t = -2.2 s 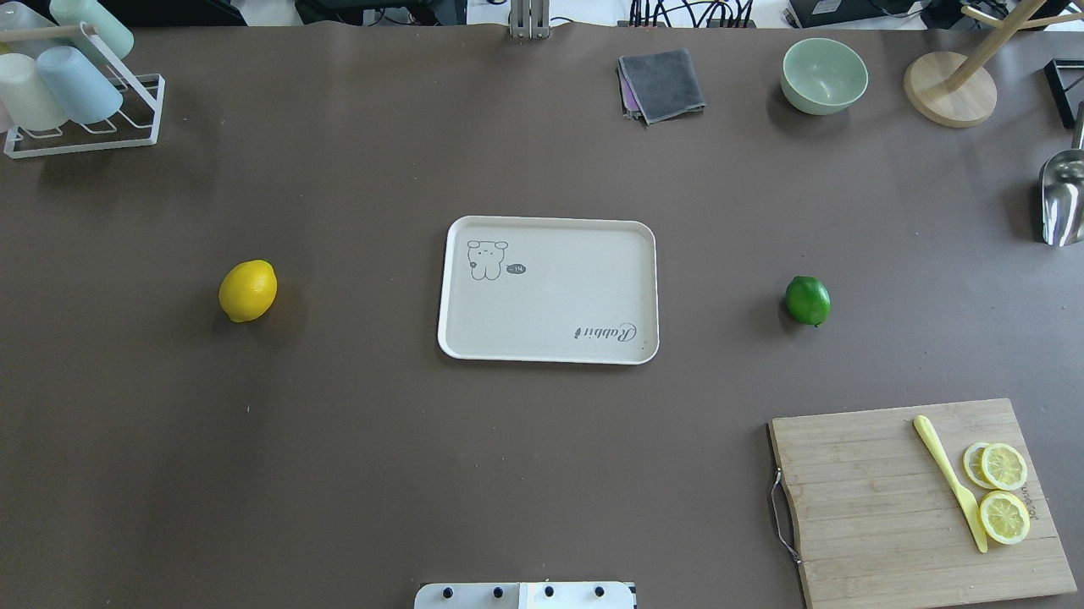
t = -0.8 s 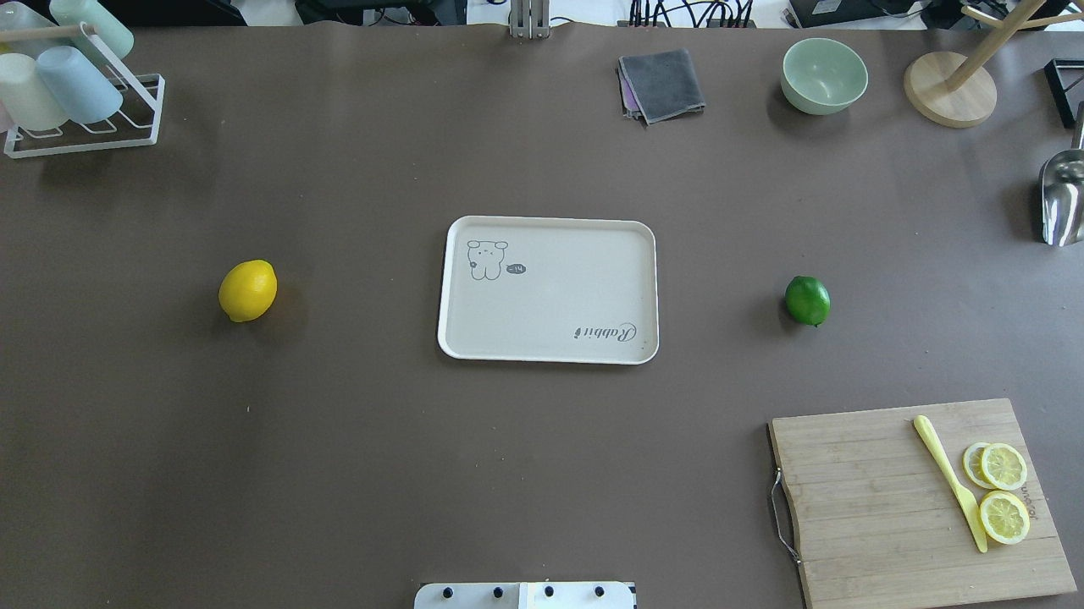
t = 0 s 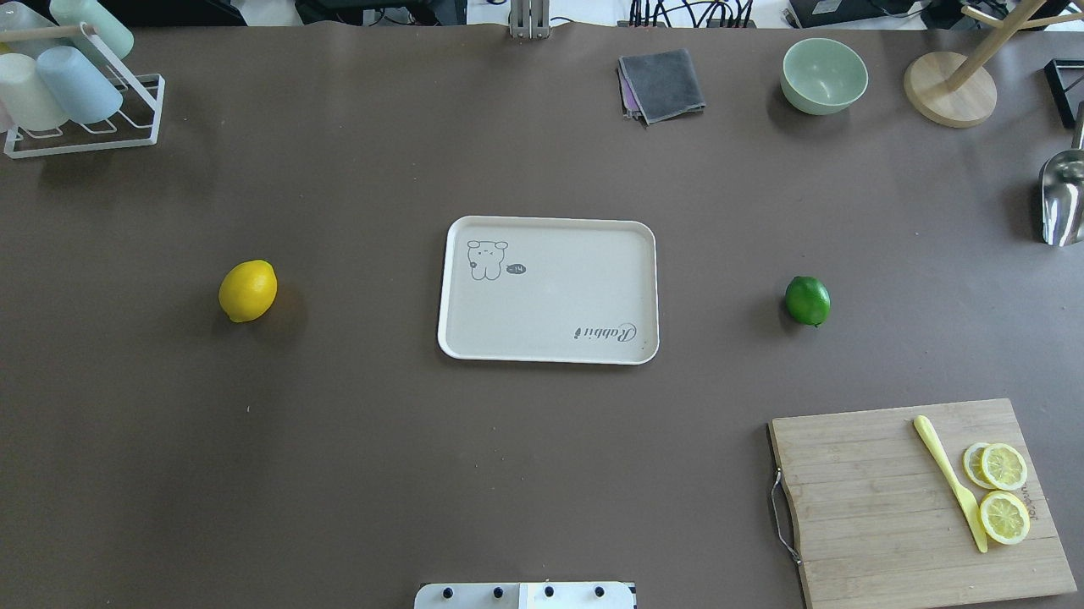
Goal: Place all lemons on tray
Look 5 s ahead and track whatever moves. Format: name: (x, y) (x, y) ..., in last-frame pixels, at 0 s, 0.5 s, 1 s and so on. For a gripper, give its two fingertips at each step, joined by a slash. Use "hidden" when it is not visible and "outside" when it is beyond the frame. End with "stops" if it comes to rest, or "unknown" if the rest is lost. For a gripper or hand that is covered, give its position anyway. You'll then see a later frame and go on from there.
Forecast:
robot's left gripper: outside outside outside (1, 198)/(55, 212) (94, 227)/(147, 248) (175, 249)/(228, 269) (213, 259)/(266, 278) (213, 265)/(265, 284) (219, 272)/(270, 291) (241, 279)/(279, 294) (244, 266)/(279, 278)
robot's right gripper: outside outside outside outside (1048, 234)/outside (982, 243)/(1030, 223) (936, 252)/(981, 231) (908, 267)/(953, 247) (897, 277)/(941, 256) (893, 281)/(936, 260) (870, 282)/(915, 263)

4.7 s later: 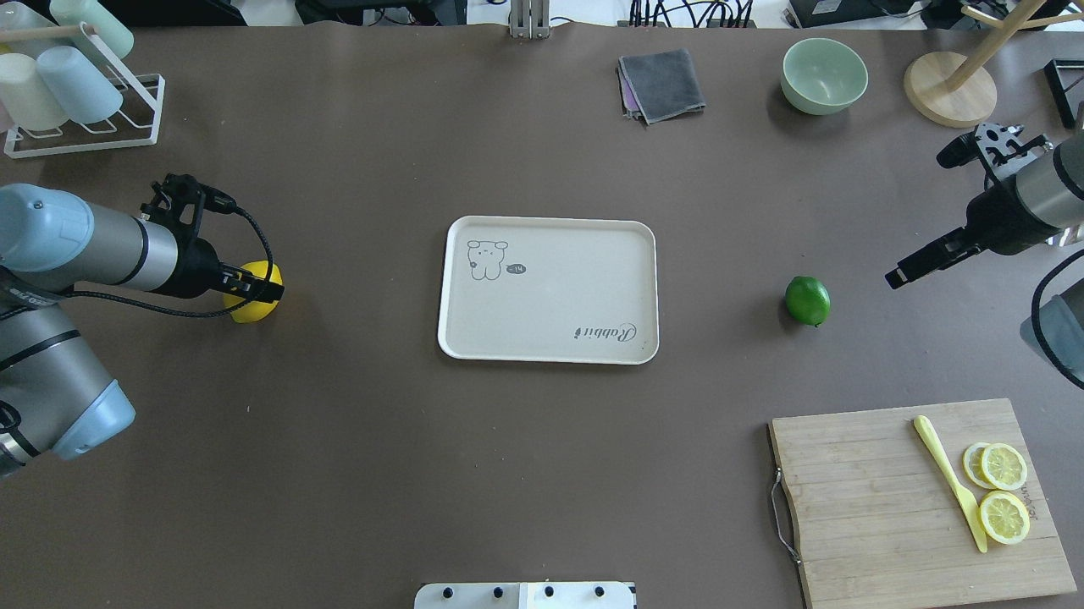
yellow lemon: (252, 291) (265, 262) (290, 238) (316, 227) (350, 234) (396, 253) (435, 273) (464, 280) (487, 282) stops
green lime: (808, 301) (808, 301) (808, 301) (808, 301) (808, 301) (808, 301) (799, 306) (744, 278) (681, 266) (636, 277) (617, 285)
robot's left gripper: (244, 278)/(279, 292) (255, 252)/(291, 264) (275, 226)/(313, 237) (310, 214)/(350, 221) (339, 226)/(379, 232) (382, 242)/(422, 248) (422, 262)/(463, 268) (453, 271)/(493, 275) (475, 272)/(516, 276) (469, 260)/(522, 265) (424, 214)/(483, 216)
robot's right gripper: (887, 282)/(930, 262) (849, 288)/(894, 267) (801, 293)/(847, 271) (788, 294)/(835, 274) (773, 307)/(823, 292) (770, 309)/(821, 294) (773, 307)/(809, 296) (729, 274)/(761, 268) (656, 262)/(689, 257) (609, 273)/(643, 270) (589, 286)/(622, 282)

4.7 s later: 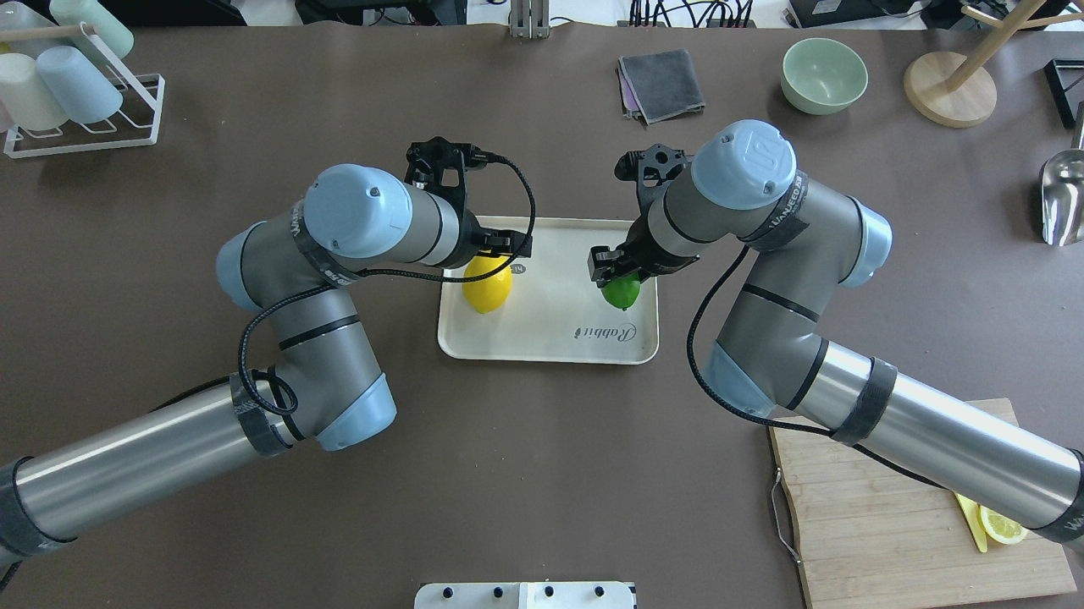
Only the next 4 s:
robot's left gripper: (460, 244)/(519, 248) (376, 195)/(435, 200) (268, 166)/(327, 183) (120, 161)/(177, 179) outside outside outside outside outside
robot's right gripper: (599, 282)/(632, 278) (585, 284)/(620, 280) (613, 250)/(671, 245) (764, 226)/(823, 219) (1001, 254)/(1062, 243) outside outside stops

